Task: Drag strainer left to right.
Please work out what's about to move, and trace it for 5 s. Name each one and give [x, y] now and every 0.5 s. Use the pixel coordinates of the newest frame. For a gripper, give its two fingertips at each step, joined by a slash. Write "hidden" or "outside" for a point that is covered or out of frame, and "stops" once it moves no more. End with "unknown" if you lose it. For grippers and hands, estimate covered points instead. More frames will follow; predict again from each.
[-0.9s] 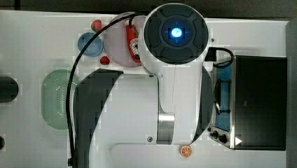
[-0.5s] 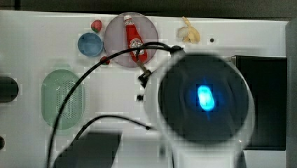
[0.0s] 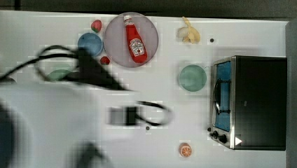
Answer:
green oval strainer: [63, 99] [63, 99] [63, 99] [63, 99] [63, 99] [67, 98] [73, 95] [91, 95] [114, 96] [136, 97] [153, 98]
gripper: [116, 114]/[89, 86] [52, 124]/[37, 98] [41, 116]/[35, 93] [61, 109]/[61, 89] [72, 106]/[72, 87] [81, 110]/[83, 92] [87, 104]/[89, 86] [109, 110]/[111, 91] [128, 105]/[129, 87] [154, 104]/[154, 86] [165, 105]/[164, 86]

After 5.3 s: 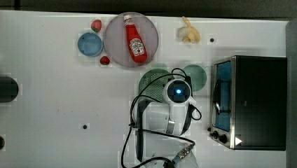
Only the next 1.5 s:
gripper: [172, 106]/[171, 88] [166, 112]/[163, 94] [147, 99]/[133, 79] [152, 129]/[131, 106]

